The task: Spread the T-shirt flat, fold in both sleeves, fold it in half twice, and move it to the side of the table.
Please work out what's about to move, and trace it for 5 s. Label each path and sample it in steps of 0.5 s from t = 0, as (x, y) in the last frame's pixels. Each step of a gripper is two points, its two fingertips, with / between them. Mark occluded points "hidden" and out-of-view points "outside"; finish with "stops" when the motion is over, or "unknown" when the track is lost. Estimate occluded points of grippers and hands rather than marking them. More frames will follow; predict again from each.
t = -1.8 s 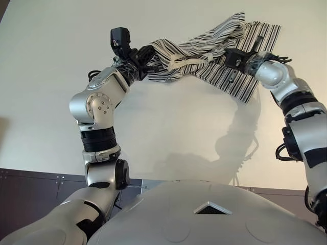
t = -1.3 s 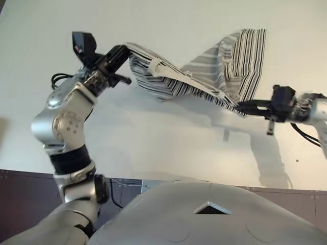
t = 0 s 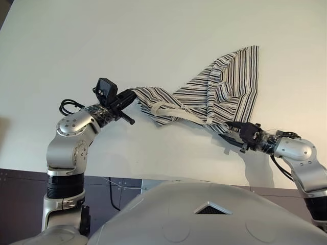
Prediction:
striped T-shirt: (216, 93) (205, 70) (202, 31) (201, 10) (193, 10) (190, 48) (194, 107) (193, 117) (191, 122) (188, 124) (185, 124)
left gripper: (134, 89)/(136, 93) (115, 30)/(119, 35) outside outside outside outside (141, 148)/(144, 155) (125, 146)/(132, 157) (121, 120)/(130, 127) (144, 89)/(153, 97) (144, 69)/(152, 78)
right gripper: (225, 122)/(218, 134) (254, 55)/(250, 62) outside outside outside outside (242, 159)/(240, 168) (254, 134)/(249, 150) (246, 83)/(238, 98) (217, 69)/(209, 83) (222, 65)/(213, 79)

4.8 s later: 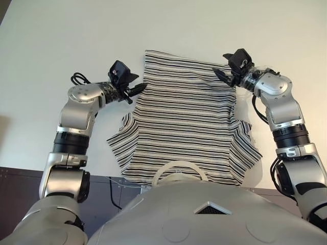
striped T-shirt: (185, 123) (184, 125) (182, 135) (182, 136) (182, 138) (182, 139) (182, 139) (183, 134) (184, 133) (184, 133) (184, 142)
left gripper: (139, 76)/(148, 83) (151, 59)/(157, 70) (134, 92)/(142, 103) (134, 92)/(143, 103) (134, 92)/(143, 102) (134, 92)/(144, 102) (137, 91)/(145, 101) (142, 85)/(149, 96) (155, 70)/(163, 82) (156, 75)/(163, 85) (150, 98)/(155, 111)
right gripper: (222, 55)/(212, 68) (221, 80)/(214, 94) (239, 56)/(228, 73) (239, 67)/(229, 83) (239, 77)/(231, 92) (240, 87)/(232, 102) (230, 95)/(224, 111) (230, 58)/(223, 73) (235, 29)/(222, 37) (219, 54)/(212, 70) (223, 92)/(219, 109)

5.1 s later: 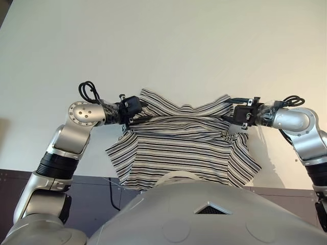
striped T-shirt: (184, 144) (183, 135) (189, 124) (195, 113) (189, 107) (188, 105) (189, 106) stops
left gripper: (149, 104)/(153, 117) (143, 72)/(151, 84) (129, 46)/(143, 58) (124, 24)/(142, 35) (141, 58)/(151, 69) (137, 81)/(145, 92) (120, 96)/(130, 107) (103, 110)/(114, 122) (106, 121)/(111, 132) (110, 112)/(111, 122) (118, 109)/(117, 118)
right gripper: (225, 101)/(221, 117) (232, 63)/(223, 79) (240, 43)/(227, 57) (254, 21)/(237, 36) (253, 36)/(238, 49) (257, 47)/(242, 59) (264, 57)/(247, 67) (271, 66)/(253, 75) (269, 66)/(251, 75) (259, 61)/(241, 70) (255, 59)/(238, 69)

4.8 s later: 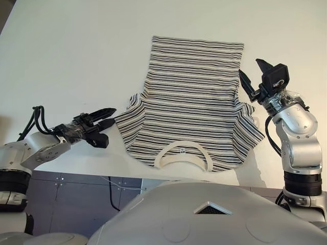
left gripper: (117, 109)/(117, 119) (119, 110)/(119, 116) (122, 110)/(121, 113) (140, 114)/(139, 116) (156, 121)/(155, 124) (141, 90)/(153, 105) (45, 62)/(66, 55) (36, 83)/(57, 74) (29, 95)/(49, 84) (32, 90)/(52, 79) (35, 91)/(55, 80)
right gripper: (256, 59)/(239, 69) (253, 59)/(236, 69) (250, 58)/(233, 69) (250, 58)/(233, 70) (248, 60)/(233, 71) (261, 58)/(244, 69) (276, 92)/(265, 105) (271, 117)/(269, 130) (261, 139)/(264, 153) (257, 126)/(259, 141) (255, 131)/(257, 136)

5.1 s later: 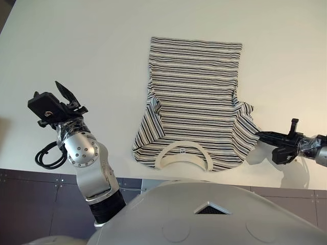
striped T-shirt: (195, 106) (193, 105) (191, 105) (190, 105) (190, 105) (190, 105) (191, 107) (198, 112) (202, 88) (203, 79) (205, 71)
left gripper: (36, 91)/(55, 81) (41, 84)/(61, 76) (46, 77)/(67, 71) (61, 81)/(80, 80) (122, 130)/(125, 141) (142, 140)/(140, 152) (146, 146)/(144, 148) (148, 138)/(147, 141) (148, 65)/(149, 69) (155, 61)/(156, 64) (162, 56)/(163, 59)
right gripper: (254, 133)/(256, 136) (236, 133)/(239, 136) (218, 132)/(221, 136) (221, 135)/(219, 144) (245, 142)/(247, 155) (234, 146)/(238, 160) (228, 155)/(230, 158) (237, 153)/(239, 156) (251, 76)/(250, 81) (245, 66)/(244, 70) (240, 55)/(239, 59)

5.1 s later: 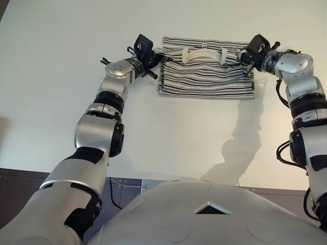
striped T-shirt: (205, 69) (205, 67) (205, 66) (202, 71) (187, 91) (181, 98) (176, 106) (174, 109) stops
left gripper: (163, 55)/(164, 58) (122, 44)/(125, 46) (87, 50)/(91, 51) (115, 51)/(121, 48) (112, 63)/(121, 59) (117, 92)/(123, 96) (121, 121)/(124, 133) (130, 133)/(130, 147) (141, 134)/(139, 147) (141, 133)/(138, 146) (143, 128)/(139, 141)
right gripper: (239, 53)/(238, 57) (236, 34)/(233, 40) (245, 31)/(238, 39) (246, 62)/(240, 71) (212, 114)/(210, 123) (217, 124)/(216, 134) (221, 135)/(222, 146) (216, 142)/(217, 152) (203, 146)/(205, 156) (202, 149)/(205, 160) (192, 142)/(195, 155)

